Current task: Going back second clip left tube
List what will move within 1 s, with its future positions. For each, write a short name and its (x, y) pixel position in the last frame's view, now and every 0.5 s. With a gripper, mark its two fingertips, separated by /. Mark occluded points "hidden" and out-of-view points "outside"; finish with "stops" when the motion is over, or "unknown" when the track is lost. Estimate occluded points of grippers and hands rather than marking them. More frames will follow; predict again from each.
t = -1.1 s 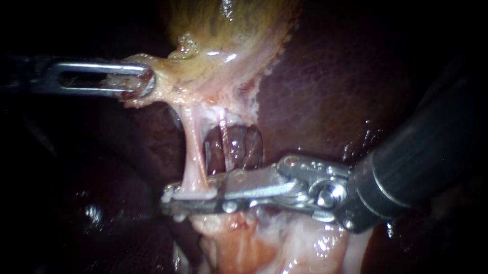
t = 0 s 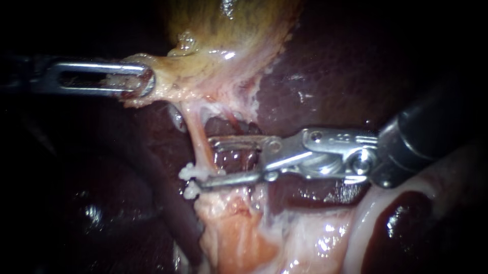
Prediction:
left gripper: (155, 79)/(152, 85) (156, 78)/(153, 84) (174, 80)/(171, 86)
right gripper: (210, 142)/(197, 185) (273, 137)/(273, 187) (297, 132)/(298, 184)

